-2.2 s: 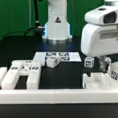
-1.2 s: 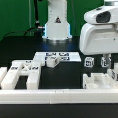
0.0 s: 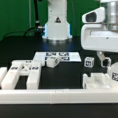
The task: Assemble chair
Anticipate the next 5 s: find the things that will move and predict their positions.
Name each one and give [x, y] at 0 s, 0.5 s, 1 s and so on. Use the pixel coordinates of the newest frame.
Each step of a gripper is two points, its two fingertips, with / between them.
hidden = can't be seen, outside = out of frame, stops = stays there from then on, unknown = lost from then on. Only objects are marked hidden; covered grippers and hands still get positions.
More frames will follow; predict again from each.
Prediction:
gripper: [108, 66]/outside [106, 67]/outside [108, 69]/outside [112, 69]/outside [113, 68]/outside [112, 67]/outside [114, 66]/outside [106, 67]/outside [106, 68]/outside [108, 72]/outside [112, 71]/outside

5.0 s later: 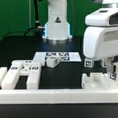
white chair leg: [116, 76] [116, 76] [111, 76] [109, 76] stops
white chair seat: [101, 84] [102, 84] [98, 83] [95, 83] stops
gripper: [112, 71]/outside [113, 70]/outside [108, 70]/outside [104, 69]/[115, 70] [92, 48]/[117, 48] [85, 49]/[109, 49] [68, 50]/[89, 50] [53, 54]/[73, 54] [47, 57]/[66, 58] [34, 58]/[52, 59] [40, 59]/[57, 59]

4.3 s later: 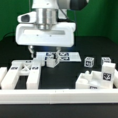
white chair leg: [53, 61] [53, 61] [53, 61] [53, 61] [53, 61] [54, 61] [54, 61] [60, 58] [67, 55] [67, 53] [67, 57]
gripper: [37, 57]/[54, 58] [37, 58]/[54, 59] [42, 59]/[59, 59] [43, 56]/[60, 56] [44, 59]/[60, 60] [47, 60]/[60, 61] [50, 60]/[57, 61] [63, 51]/[71, 51] [65, 51]/[73, 51] [63, 53]/[72, 52] [63, 55]/[72, 55]

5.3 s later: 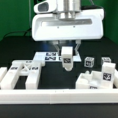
white chair leg: [108, 76] [108, 76] [108, 76] [108, 76] [108, 76] [108, 74] stops
white chair leg: [67, 58] [73, 59] [78, 61] [81, 64] [85, 67] [86, 70] [85, 70] [84, 71] stops
gripper: [63, 55]/[73, 55] [67, 55]/[77, 55] [72, 56]/[82, 56] [81, 62]/[91, 61] [80, 62]/[90, 62] [80, 66]/[90, 66] [79, 66]/[91, 66] [72, 59]/[96, 59] [66, 53]/[91, 53] [68, 58]/[92, 56] [69, 62]/[93, 61]

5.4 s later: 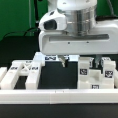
white chair leg: [109, 73] [109, 73] [109, 73] [111, 73] [113, 71] stops
white chair leg: [84, 71] [84, 71] [84, 70] [86, 69] [88, 68] [90, 68] stops
white chair seat: [96, 81] [96, 81] [96, 81] [97, 81] [99, 80] stops
gripper: [69, 67]/[92, 66] [79, 66]/[89, 66] [79, 66]/[89, 67] [83, 64]/[91, 67] [88, 64]/[92, 68] [85, 61]/[96, 70] [81, 62]/[100, 68] [79, 62]/[103, 64] [81, 61]/[104, 61] [79, 62]/[101, 62] [85, 62]/[95, 62]

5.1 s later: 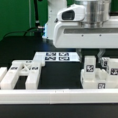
gripper: [85, 62]/[95, 62] [85, 61]/[94, 63] [88, 62]/[95, 64] [81, 61]/[101, 65] [78, 63]/[101, 63] [78, 65]/[97, 61] [81, 64]/[93, 62] [82, 64]/[92, 63] [85, 63]/[95, 64] [87, 63]/[95, 65] [83, 62]/[100, 66]

